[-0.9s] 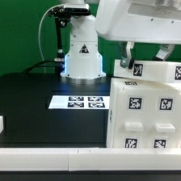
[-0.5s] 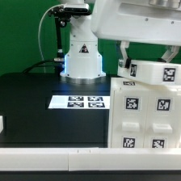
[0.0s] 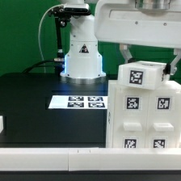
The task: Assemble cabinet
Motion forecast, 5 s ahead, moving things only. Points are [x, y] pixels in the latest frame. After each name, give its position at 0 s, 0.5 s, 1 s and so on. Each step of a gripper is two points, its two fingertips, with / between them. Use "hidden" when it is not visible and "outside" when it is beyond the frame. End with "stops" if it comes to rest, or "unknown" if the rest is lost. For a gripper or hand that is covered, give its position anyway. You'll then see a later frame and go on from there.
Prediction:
white cabinet top with markers: [145, 74] [145, 74] [149, 74] [149, 74] stops
gripper: [135, 68]/[166, 72] [139, 67]/[166, 74] [156, 69]/[165, 76] [156, 69]/[168, 78] [151, 56]/outside [143, 59]/outside [140, 62]/outside [153, 60]/[175, 59] [148, 70]/[162, 65] [145, 75]/[160, 70] [143, 73]/[161, 71]

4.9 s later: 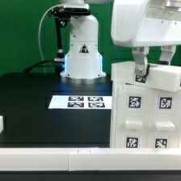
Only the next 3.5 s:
white cabinet top with markers: [149, 76] [152, 76] [149, 76] [149, 76] [152, 76] stops
gripper: [144, 74]/[160, 71] [136, 73]/[166, 73] [133, 72]/[167, 73] [138, 70]/[163, 74] [143, 70]/[157, 75] [148, 69]/[153, 75] [148, 65]/[159, 73] [151, 44]/[164, 45]

